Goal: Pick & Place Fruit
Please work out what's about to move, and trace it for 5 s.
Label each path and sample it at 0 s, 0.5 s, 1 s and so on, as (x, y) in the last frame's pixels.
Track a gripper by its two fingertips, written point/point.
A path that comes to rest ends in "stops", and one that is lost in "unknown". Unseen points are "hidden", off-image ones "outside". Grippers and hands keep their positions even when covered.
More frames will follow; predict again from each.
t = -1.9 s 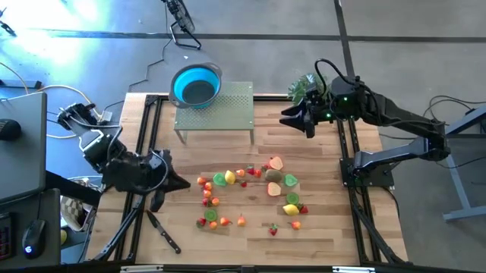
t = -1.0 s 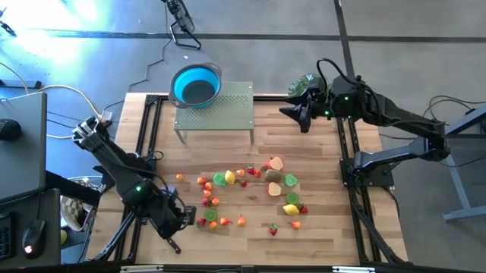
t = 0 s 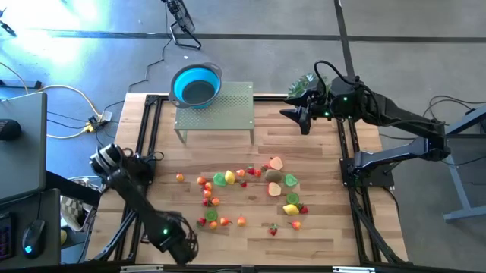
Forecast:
robot's left gripper: (169, 244)/(169, 244) (158, 246)/(158, 246) (167, 245)/(167, 245) (177, 239)/(177, 239) (189, 228)/(189, 228) (188, 217)/(188, 217) (179, 217)/(179, 217) (178, 226)/(178, 226) (180, 227)/(180, 227) (176, 224)/(177, 226) (175, 220)/(181, 234)
robot's right gripper: (280, 111)/(284, 103) (280, 111)/(284, 103) (280, 111)/(284, 103) (280, 111)/(284, 102) (280, 110)/(284, 101) (280, 110)/(284, 101) (280, 106)/(285, 98) (281, 102)/(286, 94) stops

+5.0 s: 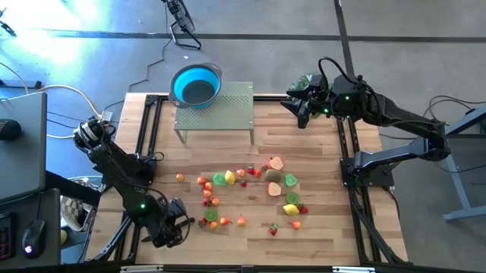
black kitchen knife: (166, 231) (166, 231) (166, 231) (166, 231) (166, 231) (167, 232) (167, 233) (171, 225) (178, 208) (195, 188) (208, 165)
robot's left gripper: (175, 220)/(181, 234) (176, 218)/(182, 231) (174, 222)/(180, 234) (172, 222)/(178, 234) (173, 224)/(177, 231) (175, 228)/(176, 230) (174, 227)/(175, 229) (177, 220)/(178, 222) (184, 199)/(185, 201) (198, 180)/(199, 181) (212, 156)/(213, 157)
robot's right gripper: (281, 102)/(286, 94) (281, 102)/(286, 94) (281, 102)/(286, 94) (281, 102)/(286, 94) (281, 102)/(286, 94) (281, 102)/(286, 94) (281, 103)/(286, 95) (280, 107)/(284, 98) (280, 107)/(284, 98) (274, 116)/(276, 107) (261, 128)/(261, 120)

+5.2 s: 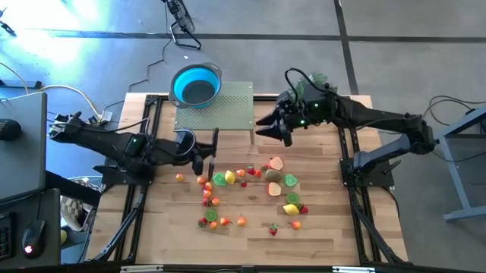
black kitchen knife: (213, 155) (224, 140) (229, 141) (233, 141) (233, 142) (233, 142) (233, 142) (233, 134) (233, 118) (234, 105) (236, 103)
robot's left gripper: (215, 147)/(217, 148) (227, 134)/(229, 136) (235, 129)/(237, 132) (237, 132)/(239, 134) (237, 133)/(238, 135) (235, 132)/(238, 136) (234, 130)/(241, 140) (224, 122)/(230, 131) (210, 117)/(214, 125) (207, 113)/(212, 120) (205, 110)/(210, 117)
robot's right gripper: (256, 133)/(257, 125) (248, 134)/(251, 126) (240, 135)/(245, 128) (235, 133)/(241, 126) (233, 131)/(236, 127) (233, 130)/(235, 128) (233, 130)/(234, 129) (235, 122)/(236, 121) (237, 98)/(237, 98) (234, 87)/(234, 87) (240, 85)/(241, 86)

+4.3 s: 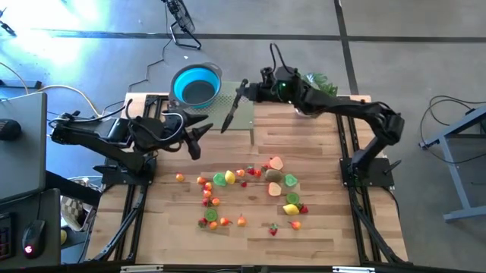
robot's right gripper: (237, 90)/(238, 91) (238, 83)/(238, 84) (241, 84)/(242, 85) (243, 86)/(245, 87) (244, 88)/(247, 89) (243, 88)/(247, 89) (243, 88)/(248, 89) (242, 88)/(247, 90) (240, 90)/(244, 91) stops

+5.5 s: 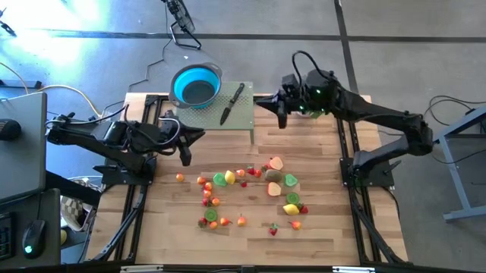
robot's left gripper: (204, 130)/(205, 132) (201, 140)/(201, 141) (203, 143)/(203, 144) (207, 143)/(207, 144) (191, 155)/(191, 155) (176, 161)/(176, 161) (172, 164)/(174, 165) (167, 163)/(180, 169) (170, 170)/(183, 173) (171, 176)/(182, 177) (174, 177)/(185, 176)
robot's right gripper: (257, 104)/(257, 103) (266, 126)/(266, 126) (264, 150)/(264, 150) (290, 136)/(290, 136) (298, 117)/(298, 117) stops

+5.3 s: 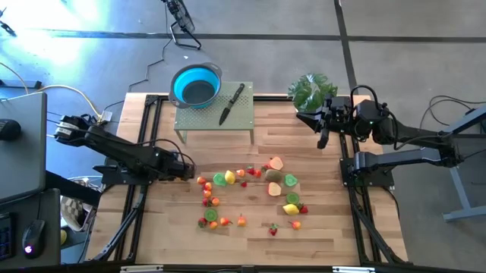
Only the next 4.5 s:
small orange-red fruit: (180, 177) hidden hidden (199, 179) (205, 169) (205, 146) (192, 122) (189, 105) (188, 91) (191, 80)
robot's left gripper: (174, 177)/(185, 177) (177, 178)/(184, 178) (178, 180)/(184, 180) (187, 182)/(192, 182) (210, 170)/(211, 170) (210, 147)/(211, 149) (194, 120)/(197, 122) (184, 98)/(188, 100) (186, 89)/(190, 90) (190, 81)/(194, 81)
robot's right gripper: (296, 115)/(296, 115) (296, 114)/(296, 114) (296, 115)/(296, 115) (296, 115)/(296, 115) (296, 114)/(296, 114) (296, 115)/(296, 115) (296, 114)/(296, 114) (293, 108)/(293, 108) (288, 104)/(288, 104) (288, 104)/(288, 104)

